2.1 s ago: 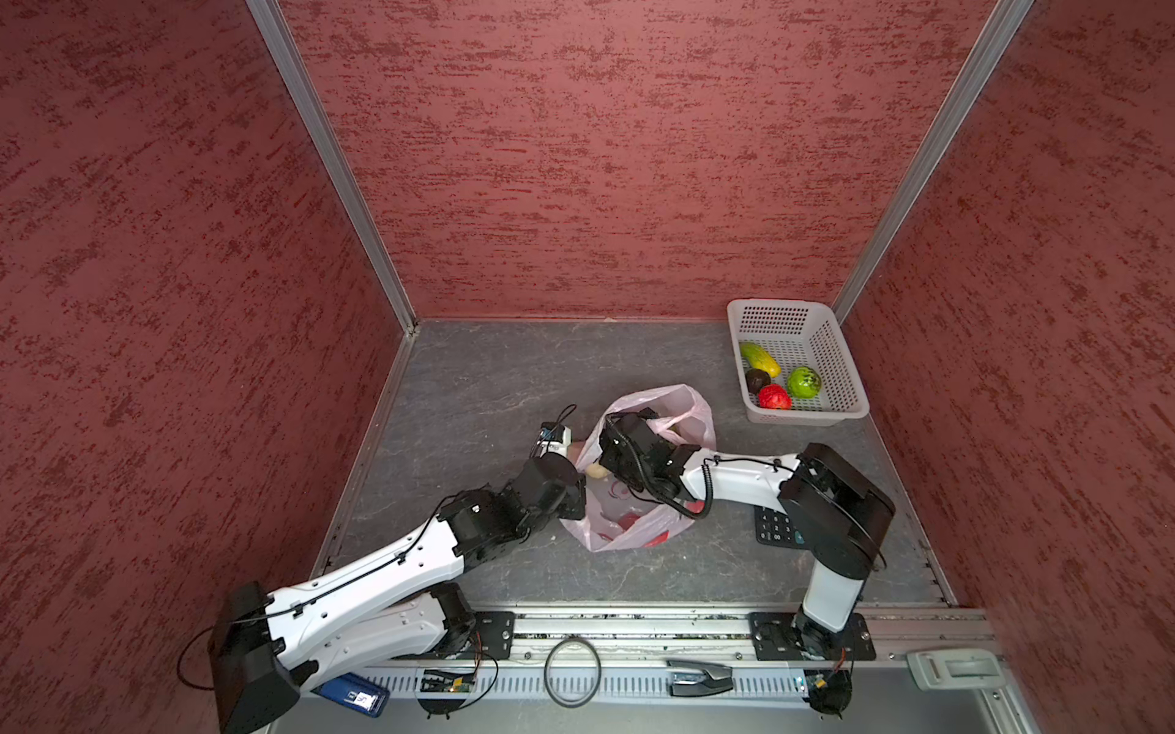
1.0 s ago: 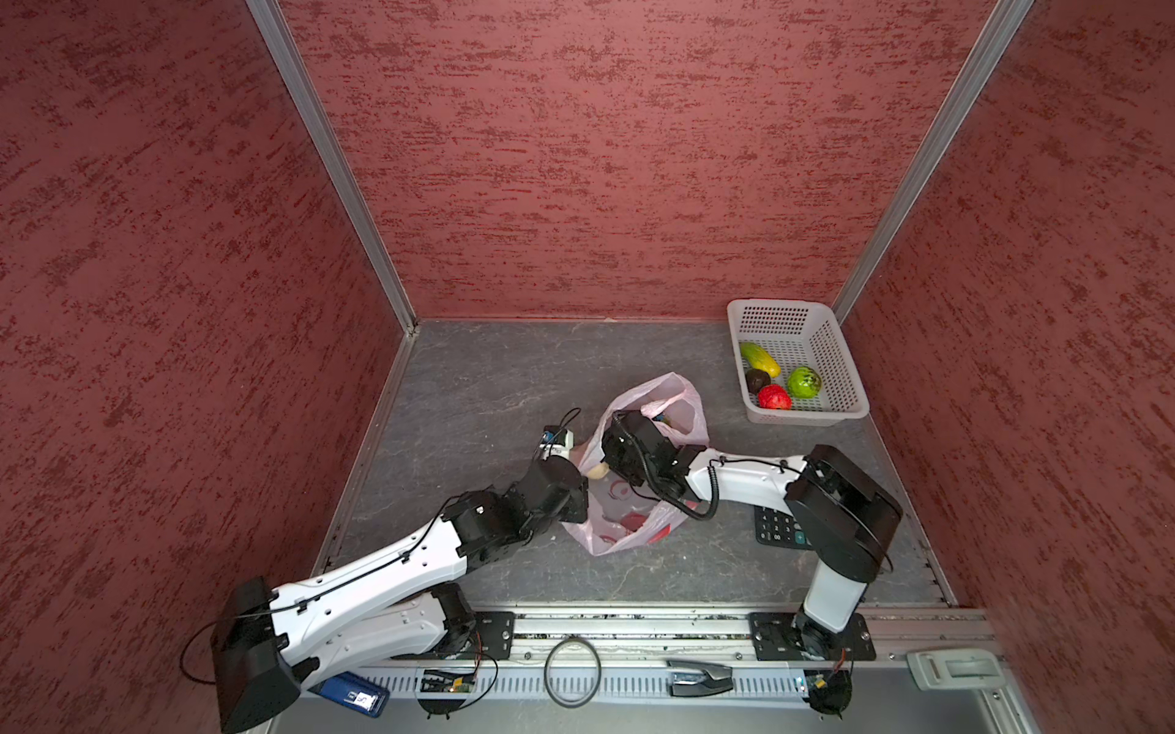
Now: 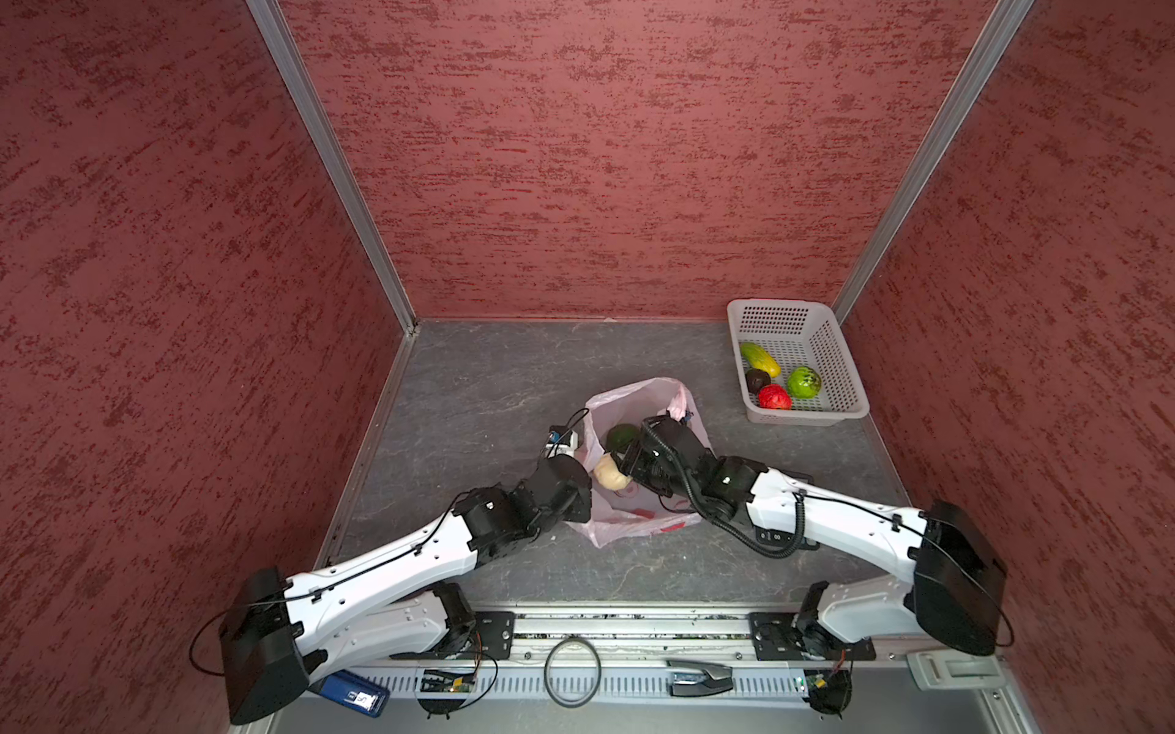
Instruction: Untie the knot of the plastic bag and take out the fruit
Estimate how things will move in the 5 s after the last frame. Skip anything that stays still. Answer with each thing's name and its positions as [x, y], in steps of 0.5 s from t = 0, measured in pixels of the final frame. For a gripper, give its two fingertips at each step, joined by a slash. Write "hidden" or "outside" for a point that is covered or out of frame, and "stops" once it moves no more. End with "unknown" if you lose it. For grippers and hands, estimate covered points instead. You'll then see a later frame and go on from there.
cream-coloured round fruit: [611, 472] [606, 480] [604, 474] [609, 458] [630, 426] [731, 358] [784, 350] [789, 343] hidden hidden hidden
robot's right gripper: [613, 454]/[633, 465] [597, 461]/[620, 468] [593, 453]/[616, 459] [609, 445]/[632, 452] [639, 405]/[661, 414] [743, 340]/[763, 357] [797, 334]/[815, 352] [802, 325]/[820, 342] [796, 331]/[824, 353] [787, 323]/[819, 346] [692, 354]/[727, 368]

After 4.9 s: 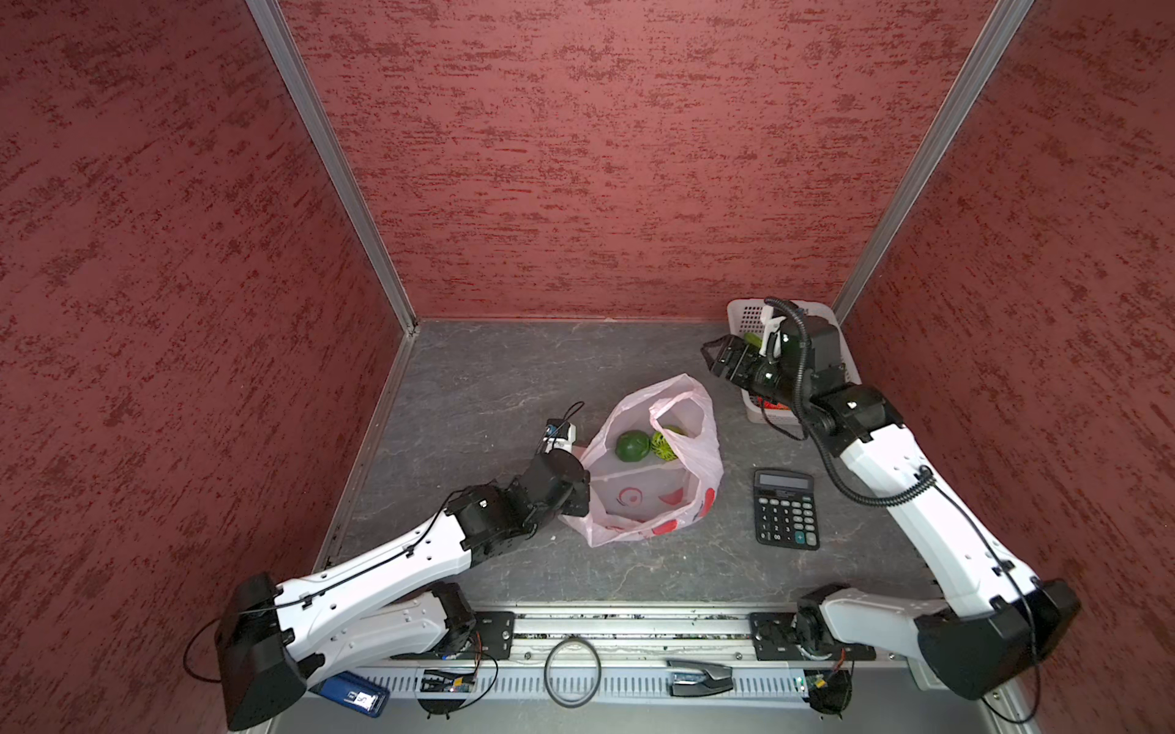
robot's right gripper: [705, 347]/[739, 363] [623, 414]/[660, 420] [598, 468]/[636, 466] [597, 517]/[633, 507] [592, 517]/[629, 511] [580, 474]/[612, 481] [571, 460]/[597, 473] [564, 451]/[587, 465] [569, 444]/[582, 454] [587, 453]/[599, 462] [586, 455]/[600, 462]

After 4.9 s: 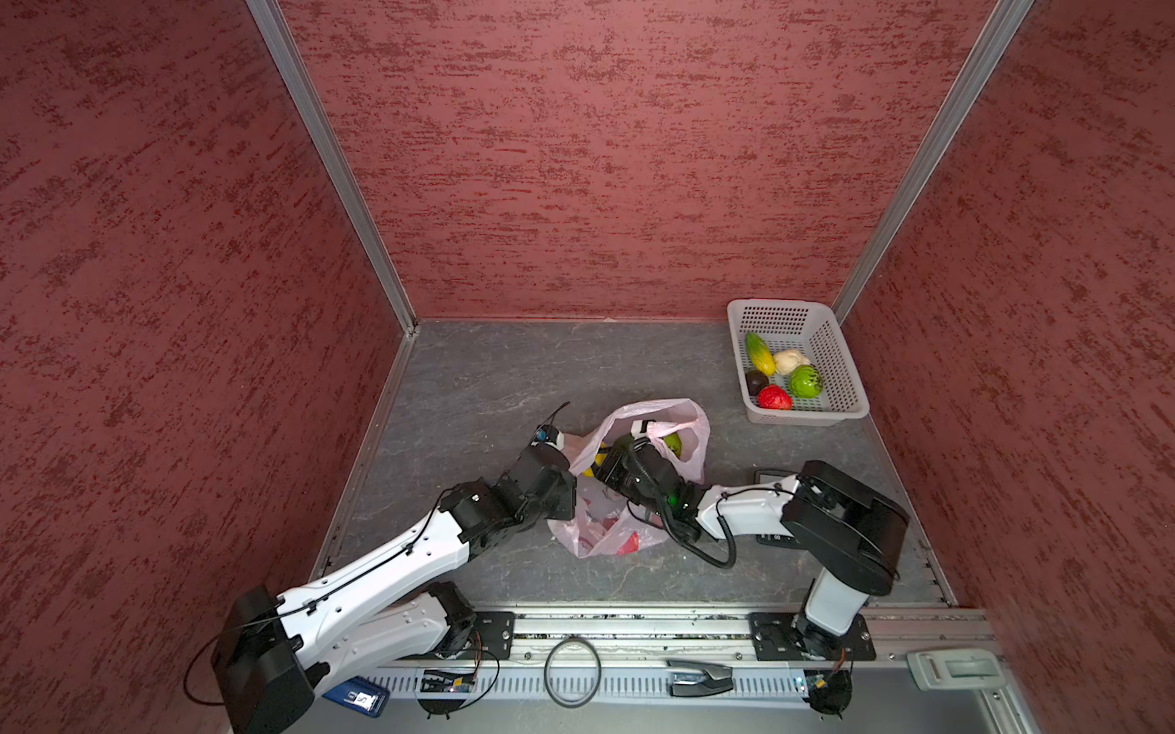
yellow lemon: [602, 462] [599, 468] [610, 444] [670, 397] [750, 348] [767, 348] [757, 349] stops
robot's left gripper: [569, 487]/[570, 488] [570, 478]/[570, 478] [571, 473]/[572, 473] [573, 470]/[574, 470] [575, 468]/[576, 468] [576, 469]/[577, 469] [575, 467]/[576, 467] [575, 467]/[576, 467] [578, 466]/[579, 466] [586, 468]/[587, 468] [588, 469]/[589, 469]
robot's right gripper: [588, 453]/[601, 461] [592, 465]/[610, 470] [602, 444]/[622, 448] [643, 388]/[664, 395] [757, 339]/[775, 353] [767, 342]/[784, 354] [755, 330]/[776, 343] [751, 329]/[784, 349] [724, 323]/[763, 340] [633, 409]/[675, 412] [612, 479]/[651, 477]

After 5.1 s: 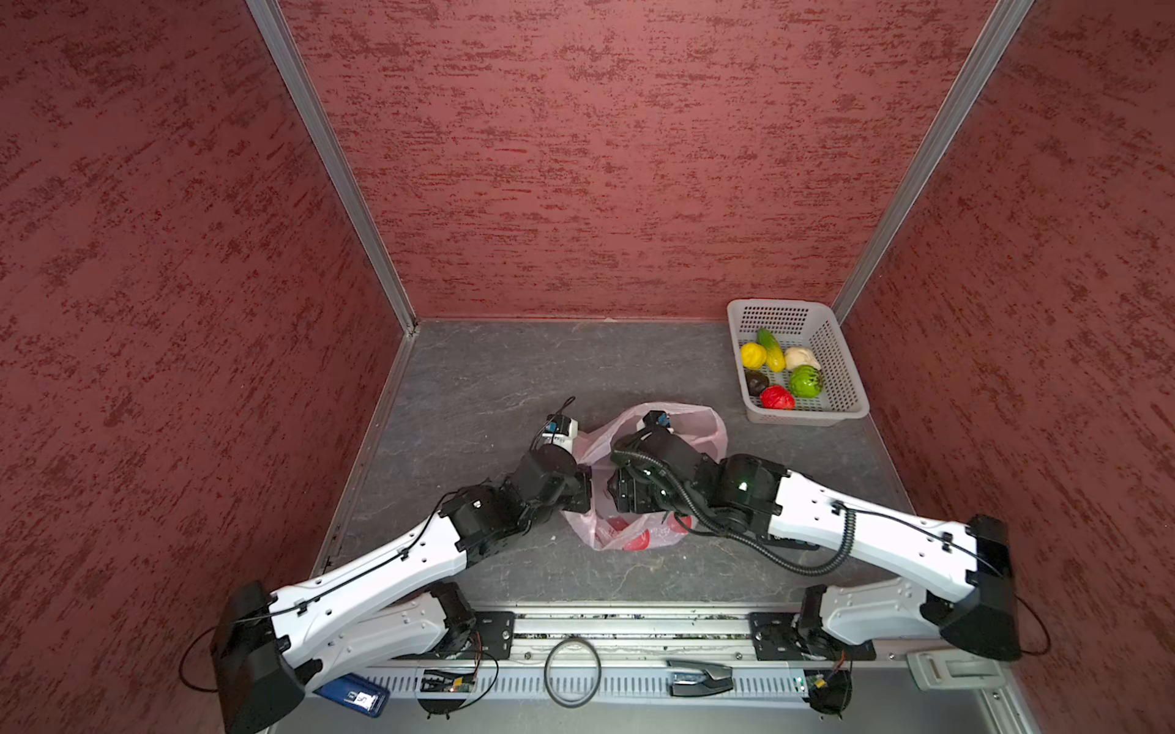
dark green avocado: [628, 450] [630, 450] [631, 451] hidden hidden hidden hidden [619, 468] [615, 479] [682, 424] [744, 384]
robot's right gripper: [609, 486]/[648, 481] [622, 522]/[661, 512] [630, 540]/[673, 531] [612, 494]/[654, 498] [620, 452]/[652, 470] [618, 443]/[646, 463] [620, 445]/[638, 459] [604, 456]/[626, 466] [604, 473]/[629, 480] [650, 427]/[675, 438] [744, 372]/[766, 388]

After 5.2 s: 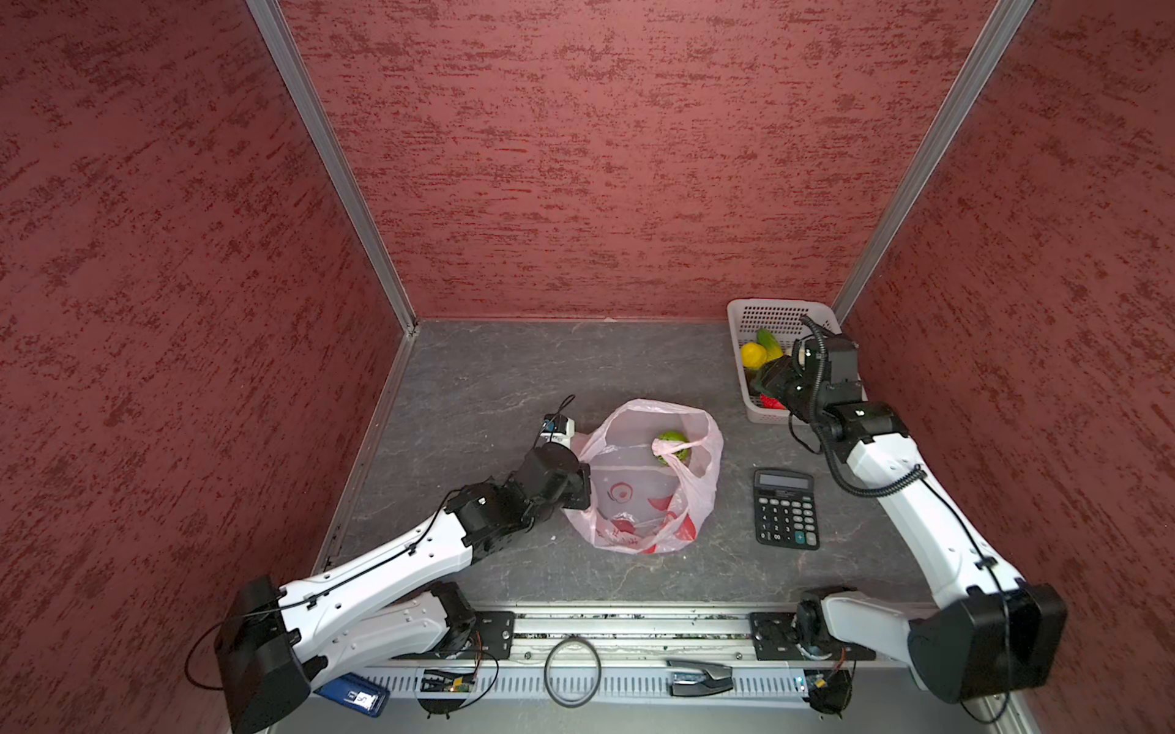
robot's left gripper: [586, 469]/[587, 469] [586, 469]/[587, 469] [584, 467]/[585, 467] [585, 467]/[585, 467] [586, 467]/[586, 467] [589, 468]/[590, 468] [592, 464]/[592, 464] [592, 465]/[593, 465] [597, 470]/[598, 470] [608, 482]/[608, 482] [611, 488]/[612, 489]
robot's right gripper: [766, 367]/[787, 385] [779, 359]/[797, 375] [774, 351]/[799, 373] [774, 346]/[801, 369] [726, 358]/[757, 378] [655, 421]/[690, 433] [617, 476]/[655, 482] [616, 497]/[655, 496] [630, 461]/[667, 469] [648, 442]/[687, 455] [653, 436]/[692, 451]

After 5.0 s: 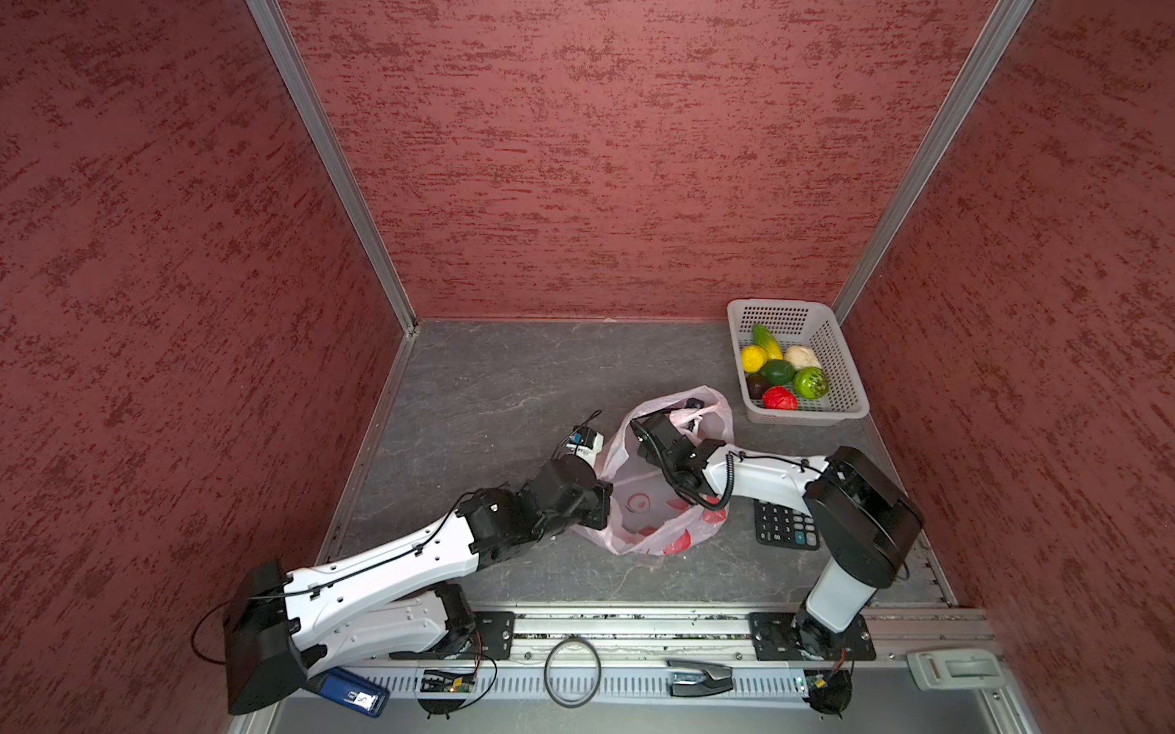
light green fruit: hidden hidden hidden hidden [617, 479] [647, 450] [698, 402] [760, 365] [786, 346] [790, 339] [780, 341]
robot's left gripper: [611, 488]/[612, 489] [613, 490]/[614, 490] [612, 486]/[613, 486] [609, 476]/[610, 476] [595, 465]/[596, 465] [589, 461]/[590, 461] stops
robot's right gripper: [653, 436]/[692, 451] [658, 432]/[686, 442] [648, 431]/[675, 439] [621, 443]/[649, 449] [606, 465]/[635, 468] [614, 450]/[645, 454] [681, 392]/[710, 404] [760, 347]/[787, 365] [788, 340]/[810, 359] [795, 317]/[815, 335] [788, 320]/[814, 343]

